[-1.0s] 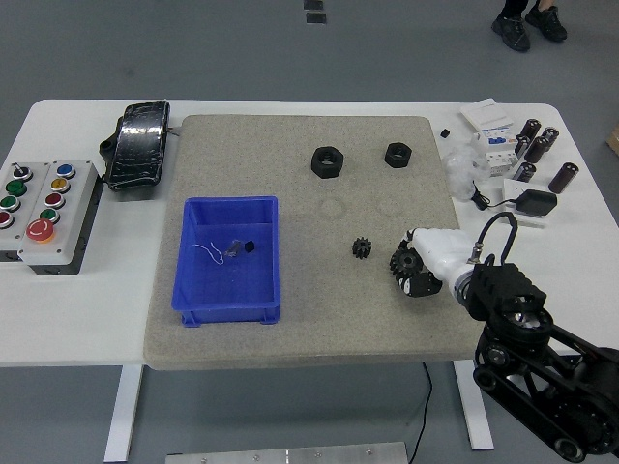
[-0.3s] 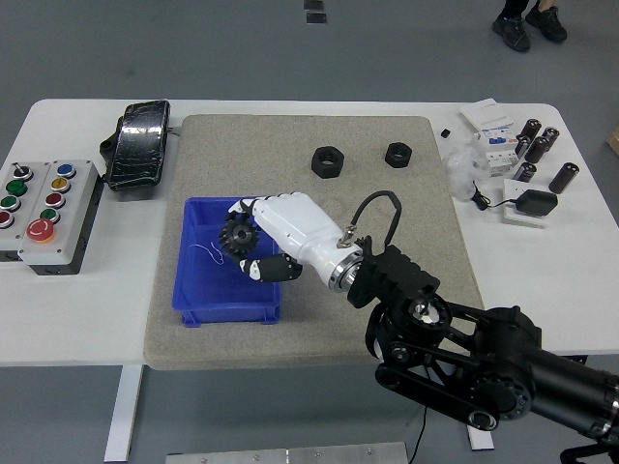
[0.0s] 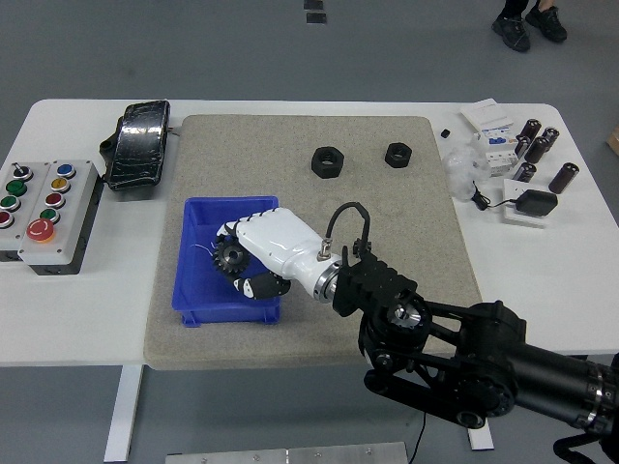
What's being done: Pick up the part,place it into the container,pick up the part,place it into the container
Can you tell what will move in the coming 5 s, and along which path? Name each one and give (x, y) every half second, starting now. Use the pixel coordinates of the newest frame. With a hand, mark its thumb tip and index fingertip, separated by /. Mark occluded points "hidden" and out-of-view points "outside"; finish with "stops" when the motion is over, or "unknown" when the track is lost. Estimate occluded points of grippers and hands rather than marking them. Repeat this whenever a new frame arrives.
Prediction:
large black gear: (231, 257) (232, 267) (210, 293) (205, 300) stops
small black gear: (362, 248) (362, 248) (362, 248) (362, 248) (362, 248) (361, 246) (349, 240) (305, 242) (202, 293) (189, 302) (189, 302)
white and black robot hand: (235, 280)/(218, 241) (245, 285)/(227, 246) (250, 281)/(233, 233) (332, 235)/(331, 184) (355, 249)/(356, 207) (358, 255)/(359, 230) (346, 250)/(344, 229) (308, 242)/(303, 222) (231, 242)/(220, 236) (272, 212)/(260, 204) (392, 180)/(387, 163)

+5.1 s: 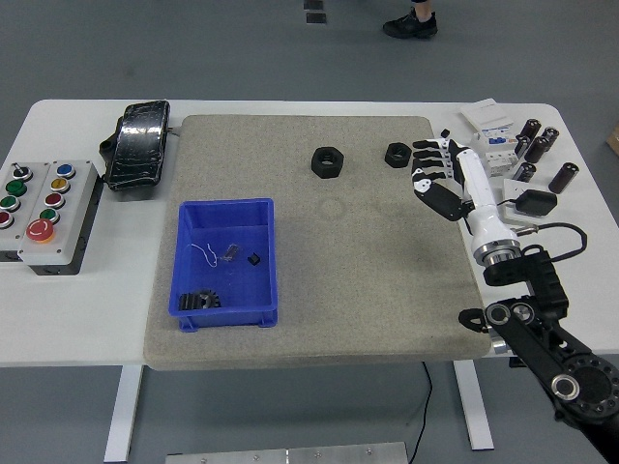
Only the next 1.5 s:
white and black robot hand: (416, 174)/(413, 155) (506, 176)/(505, 156) (528, 169)/(526, 146) (536, 166)/(535, 140)

